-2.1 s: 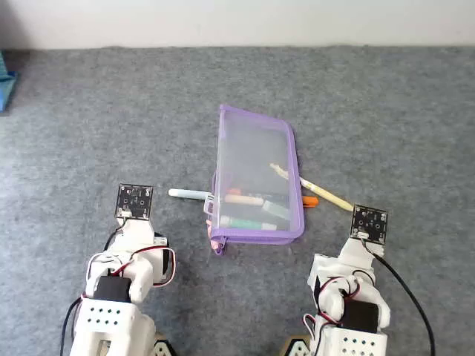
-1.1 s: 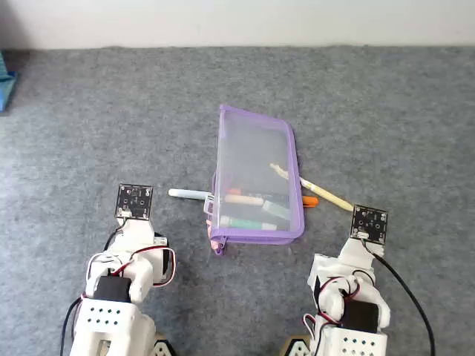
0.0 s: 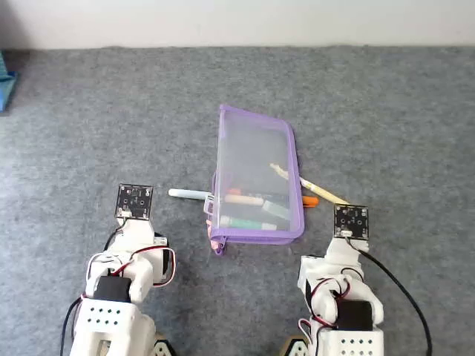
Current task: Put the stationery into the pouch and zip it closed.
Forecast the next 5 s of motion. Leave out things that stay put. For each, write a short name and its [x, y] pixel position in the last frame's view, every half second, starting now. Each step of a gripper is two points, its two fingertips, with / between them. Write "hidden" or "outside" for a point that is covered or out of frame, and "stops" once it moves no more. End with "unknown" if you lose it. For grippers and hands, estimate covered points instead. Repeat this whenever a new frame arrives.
purple mesh zipper pouch: [257, 178] [257, 178] [257, 178] [258, 166] [260, 145] [261, 129] [261, 129] [261, 129] [261, 126] [259, 122] [259, 123]
orange and black marker: [272, 197] [272, 197] [272, 197] [272, 197] [272, 197] [272, 197] [272, 197] hidden hidden hidden [276, 185]
right gripper: [315, 257]/[321, 257] [295, 253]/[302, 252] [275, 249]/[283, 247] [270, 233]/[283, 230] [274, 210]/[295, 205] [272, 194]/[301, 188] [246, 193]/[278, 190] [234, 194]/[262, 195] [232, 199]/[256, 202] [231, 195]/[253, 197] [227, 204]/[248, 206]

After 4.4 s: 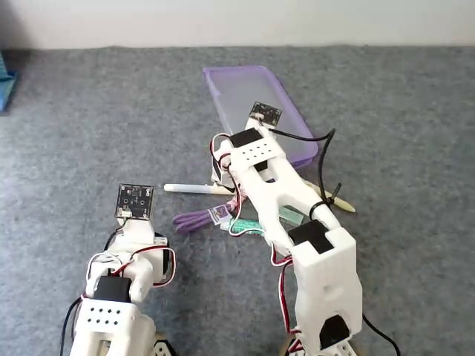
purple mesh zipper pouch: [259, 122] [259, 123] [259, 123] [257, 117] [246, 124] [237, 139] [236, 153] [235, 166] [235, 174] [235, 172] [227, 160]
orange and black marker: hidden [276, 185] hidden hidden hidden hidden hidden hidden [266, 188] stops
left gripper: [156, 239]/[150, 239] [156, 239]/[150, 239] [156, 239]/[150, 239] [156, 239]/[150, 239] [156, 239]/[150, 239] [163, 237]/[148, 237] [182, 234]/[144, 232] [201, 230]/[140, 227] [218, 225]/[145, 220] [226, 216]/[161, 208] [212, 206]/[163, 202]
right gripper: [232, 193]/[255, 196] [228, 202]/[249, 204] [233, 206]/[246, 207] [237, 198]/[244, 197] [233, 198]/[240, 196] [229, 206]/[236, 202] [229, 212]/[238, 207] [229, 218]/[239, 212] [231, 220]/[243, 214] stops

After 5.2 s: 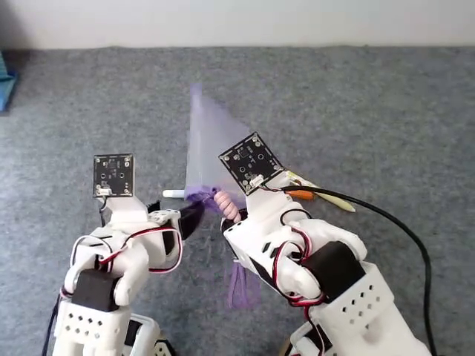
purple mesh zipper pouch: [223, 152] [247, 154] [252, 155] [253, 158] [245, 161] [229, 162] [235, 167] [234, 171] [234, 174] [229, 171] [229, 175]
left gripper: [203, 202]/[160, 201] [197, 200]/[157, 196] [161, 184]/[122, 193] [162, 180]/[123, 190] [200, 195]/[163, 197] [190, 211]/[151, 215] [199, 218]/[142, 215] [231, 210]/[160, 200] [236, 210]/[169, 202] [216, 204]/[170, 202] [195, 202]/[172, 202]
right gripper: [231, 222]/[243, 214] [231, 222]/[243, 214] [244, 214]/[255, 205] [249, 205]/[261, 198] [244, 188]/[255, 182] [248, 203]/[260, 195] [252, 212]/[264, 204] [258, 222]/[270, 213] [262, 235]/[274, 226] [263, 237]/[275, 228] [270, 232]/[282, 223]

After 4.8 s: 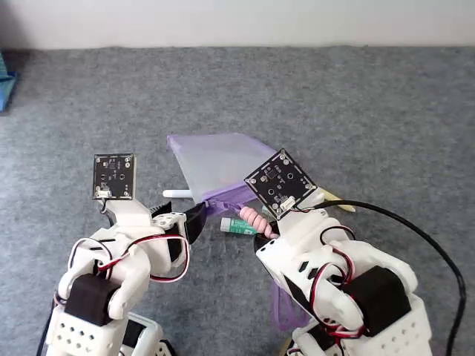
purple mesh zipper pouch: [225, 171] [236, 182] [230, 179] [224, 177] [217, 175] [188, 185] [159, 195] [132, 204] [114, 205] [96, 207] [93, 208]
left gripper: [206, 202]/[171, 202] [180, 202]/[174, 202] [175, 198]/[169, 196] [171, 193]/[164, 190] [167, 189]/[159, 185] [141, 198]/[133, 195] [116, 206]/[108, 205] [92, 215]/[85, 215] [79, 225]/[72, 224] [65, 235]/[58, 233] [62, 237]/[56, 234]
right gripper: [263, 237]/[275, 228] [280, 225]/[292, 216] [289, 220]/[303, 211] [299, 215]/[313, 206] [309, 209]/[323, 202] [288, 201]/[310, 193] [267, 193]/[296, 184] [252, 187]/[286, 178] [258, 193]/[289, 184] [264, 199]/[293, 190] [268, 206]/[287, 198]

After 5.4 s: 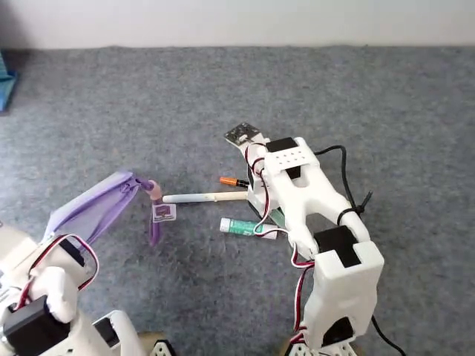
purple mesh zipper pouch: [93, 208] [92, 190] [92, 172] [92, 165] stops
pale green eraser: [278, 217] [226, 189] [173, 160] [136, 150] [109, 150] [82, 151] [74, 163] hidden hidden hidden hidden
left gripper: [62, 237]/[56, 234] [61, 218]/[54, 215] [60, 199]/[53, 195] [59, 191]/[53, 187] stops
right gripper: [270, 211]/[281, 205] [214, 186]/[229, 178] [158, 160]/[178, 150] [121, 150]/[142, 137] [95, 151]/[116, 133] [70, 151]/[91, 130] [81, 165]/[93, 154] [132, 172]/[146, 165] [210, 174]/[234, 167] [263, 174]/[291, 167] [276, 175]/[299, 167]

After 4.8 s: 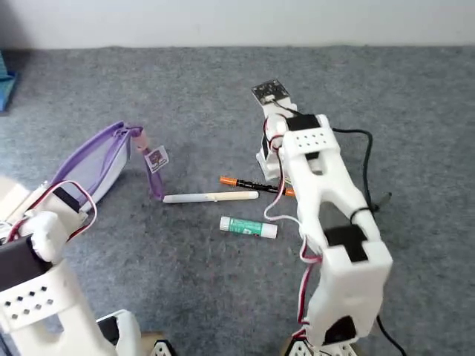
yellow pen: hidden [315, 189] [300, 196] [282, 191] [262, 184] [151, 136] [76, 131] [74, 131] [64, 131] [85, 171] [87, 184]
right gripper: [273, 173]/[298, 165] [281, 178]/[300, 170] [285, 182]/[295, 177] [266, 167]/[276, 163] [242, 148]/[253, 143] [128, 98]/[148, 90] [43, 111]/[58, 96] [39, 111]/[55, 96] [31, 112]/[45, 97] [83, 161]/[103, 141] [116, 179]/[144, 148]

